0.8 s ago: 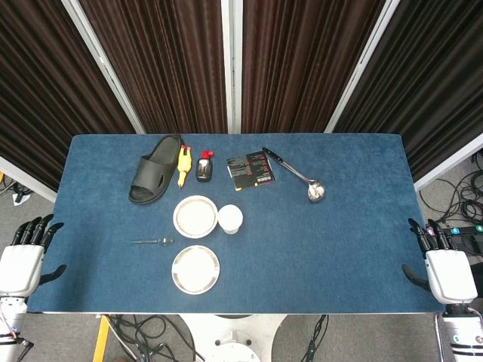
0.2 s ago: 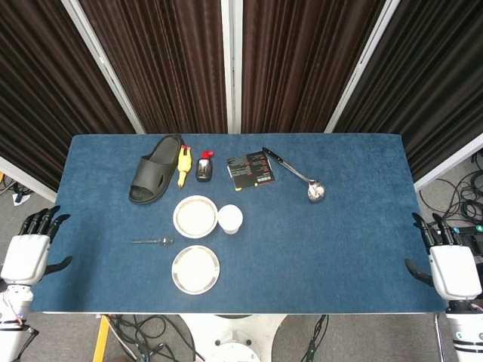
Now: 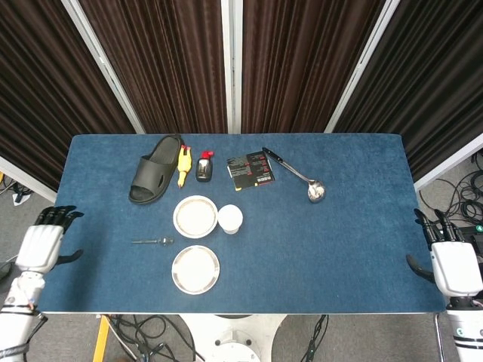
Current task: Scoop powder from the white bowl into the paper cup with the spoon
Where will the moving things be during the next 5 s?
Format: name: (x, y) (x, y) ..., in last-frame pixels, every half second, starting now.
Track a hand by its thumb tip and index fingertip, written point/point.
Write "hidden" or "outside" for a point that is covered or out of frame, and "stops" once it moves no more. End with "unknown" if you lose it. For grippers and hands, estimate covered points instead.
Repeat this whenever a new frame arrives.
clear plastic spoon: (155, 241) (155, 241) (155, 241) (155, 241) (155, 241) (153, 241) (150, 228) (156, 210) (173, 207) (180, 210) (185, 216)
left robot hand: (82, 251)/(84, 214) (114, 245)/(117, 222) (136, 243)/(138, 229) (143, 245)/(144, 235) (144, 246)/(145, 238) (143, 245)/(144, 237) (139, 230)/(140, 222) (144, 210)/(146, 202) (165, 209)/(168, 200) (176, 210)/(180, 198) (179, 216)/(183, 207)
right robot hand: (408, 256)/(414, 210) (411, 255)/(420, 209) (413, 255)/(422, 209) (414, 255)/(423, 211) (415, 255)/(423, 212) (416, 256)/(424, 212) (419, 250)/(428, 206) (423, 244)/(432, 199) (426, 248)/(436, 203) (427, 250)/(437, 205) (429, 252)/(440, 207)

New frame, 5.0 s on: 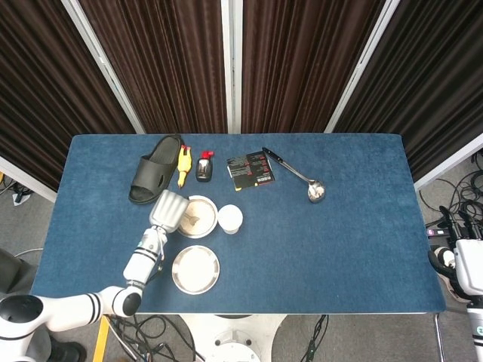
clear plastic spoon: (185, 216) (180, 213) (182, 207) (205, 204) (216, 207) (219, 207) (223, 213) (220, 210) (189, 253) (190, 256) (191, 258)
left robot hand: (179, 216)/(183, 207) (166, 215)/(170, 202) (171, 209)/(173, 196) (193, 201)/(195, 190) (202, 202)/(207, 192) (214, 201)/(220, 188) (221, 207)/(230, 195) (212, 207)/(219, 192) (178, 250)/(183, 236) (139, 248)/(139, 228) (99, 247)/(95, 220)
right robot hand: (429, 252)/(440, 207) (428, 250)/(438, 204) (428, 246)/(438, 201) (435, 238)/(446, 191) (440, 238)/(452, 192) (442, 240)/(456, 195) (444, 241)/(458, 196) (446, 241)/(460, 195) (435, 241)/(446, 194) (429, 245)/(438, 199) (423, 248)/(430, 204)

